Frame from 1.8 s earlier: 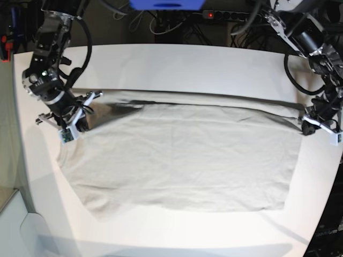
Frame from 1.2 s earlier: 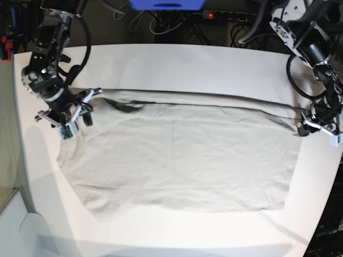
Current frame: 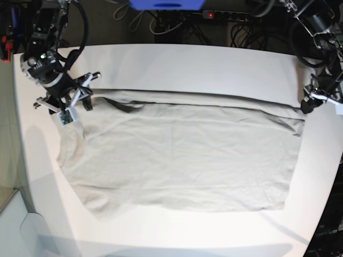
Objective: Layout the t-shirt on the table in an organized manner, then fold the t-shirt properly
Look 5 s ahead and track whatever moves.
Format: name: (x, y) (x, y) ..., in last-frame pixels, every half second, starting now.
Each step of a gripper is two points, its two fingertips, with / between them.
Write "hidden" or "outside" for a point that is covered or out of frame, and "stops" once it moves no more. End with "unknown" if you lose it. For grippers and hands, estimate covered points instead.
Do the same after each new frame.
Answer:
beige t-shirt: (176, 152) (176, 152) (176, 152) (177, 152) (177, 151) (177, 151) (177, 154) (177, 156) (177, 157) (178, 144) (181, 131)
robot's left gripper: (312, 109)/(304, 113) (307, 115)/(299, 119) (304, 116)/(300, 118) (303, 114)/(302, 114) (304, 113)/(303, 114) (304, 113)/(303, 114) (303, 112)/(302, 112) (313, 127)/(312, 127) (317, 137)/(316, 137) (316, 111)/(315, 111) (313, 88)/(312, 88)
robot's right gripper: (92, 109)/(78, 115) (92, 109)/(78, 115) (91, 109)/(77, 115) (92, 102)/(79, 108) (79, 105)/(61, 109) (74, 97)/(58, 101) (68, 98)/(66, 98) (60, 123)/(57, 124) (63, 128)/(60, 130) (65, 102)/(63, 103) (71, 77)/(68, 78)

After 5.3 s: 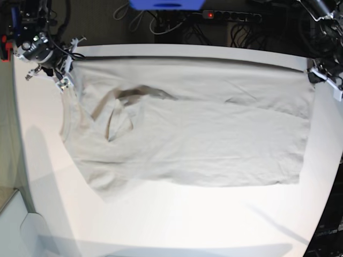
robot's left gripper: (312, 80)/(311, 80) (310, 77)/(309, 77) (310, 77)/(309, 77) (323, 77)/(299, 79) (331, 104)/(305, 106) (333, 120)/(306, 122) (323, 129)/(298, 134) (326, 133)/(300, 136) (319, 140)/(295, 145) (320, 157)/(296, 166) (310, 164)/(286, 173)
robot's right gripper: (72, 69)/(69, 71) (67, 70)/(65, 71) (70, 67)/(61, 73) (59, 80)/(43, 88) (56, 148)/(37, 155) (98, 178)/(81, 184) (96, 172)/(79, 177) (97, 167)/(80, 171) (89, 166)/(88, 167) stops

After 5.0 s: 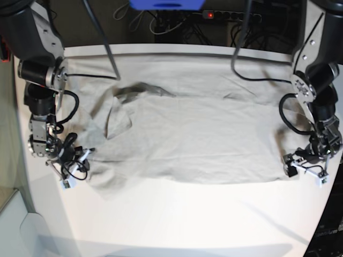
beige t-shirt: (182, 120) (182, 120) (182, 120) (182, 119) (183, 113) (184, 105) (185, 98) (185, 91) (187, 86) stops
robot's left gripper: (310, 164)/(286, 173) (304, 160)/(281, 171) (293, 163)/(292, 164) (294, 163)/(294, 163) (301, 161)/(300, 161) (309, 147)/(308, 147) (320, 131)/(319, 131) (322, 114)/(321, 114) (320, 104)/(319, 103) (320, 98)/(317, 98) (331, 88)/(315, 88)
robot's right gripper: (89, 166)/(88, 166) (89, 166)/(88, 166) (89, 164)/(88, 165) (84, 160)/(83, 160) (79, 160)/(78, 161) (79, 149)/(78, 149) (81, 134)/(80, 134) (63, 122)/(62, 123) (75, 105)/(74, 105) (82, 98)/(77, 100) (77, 100)/(60, 109)

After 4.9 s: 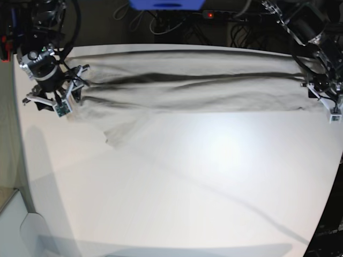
robot's left gripper: (327, 92)/(311, 91) (332, 83)/(316, 83) (327, 80)/(312, 81) (327, 80)/(312, 80) (327, 80)/(312, 81) (327, 81)/(311, 82) (325, 83)/(310, 84) (325, 83)/(310, 83) (325, 83)/(310, 84) (324, 83)/(310, 83) (312, 85)/(311, 85)
robot's right gripper: (79, 101)/(62, 110) (78, 119)/(57, 130) (113, 131)/(95, 143) (128, 136)/(120, 142) (114, 139)/(113, 140) (96, 130)/(94, 131) (99, 91)/(97, 92) (91, 76)/(89, 77) (97, 70)/(83, 79) (97, 71)/(83, 81) (97, 77)/(82, 86)

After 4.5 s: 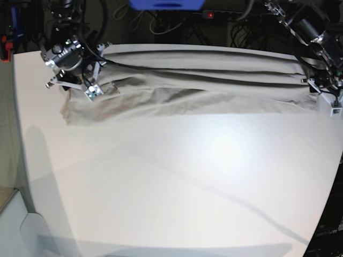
beige t-shirt: (189, 83) (188, 84) (188, 85) (185, 85) (184, 85) (174, 85) (170, 85) (167, 85) (165, 85) stops
robot's left gripper: (324, 83)/(310, 83) (312, 85)/(311, 85) (318, 103)/(317, 103) (299, 98)/(297, 98) (272, 94)/(270, 94) (220, 86)/(219, 85) (184, 88)/(183, 87) (169, 79)/(168, 78) (176, 97)/(159, 81) (220, 116)/(200, 102) (259, 96)/(241, 88)
robot's right gripper: (97, 71)/(83, 81) (97, 77)/(82, 86) (97, 79)/(82, 89) (97, 80)/(82, 89) (95, 86)/(80, 96) (95, 87)/(80, 97) (95, 87)/(80, 97) (95, 90)/(79, 99) (95, 90)/(80, 99) (94, 94)/(79, 104) (91, 101)/(68, 114)

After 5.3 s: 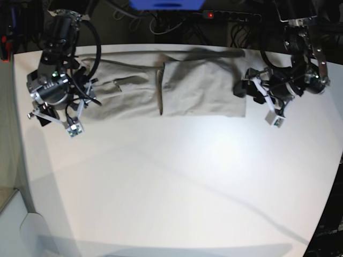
beige t-shirt: (163, 85) (163, 86) (163, 86) (164, 87) (163, 86) (164, 86) (184, 87) (202, 88) (206, 88) (208, 87) (210, 87)
robot's left gripper: (254, 101)/(237, 94) (242, 105)/(225, 98) (243, 108)/(227, 101) (243, 108)/(226, 101) (253, 116)/(236, 111) (278, 111)/(263, 108) (296, 106)/(281, 105) (298, 90)/(282, 90) (265, 85)/(265, 85) (238, 102)/(238, 102) (235, 108)/(234, 108)
robot's right gripper: (85, 105)/(62, 116) (87, 98)/(64, 106) (88, 94)/(67, 101) (90, 95)/(69, 101) (92, 98)/(89, 99) (83, 106)/(79, 107) (144, 104)/(141, 107) (180, 107)/(177, 110) (186, 107)/(184, 110) (187, 109)/(184, 112) (205, 104)/(203, 107)

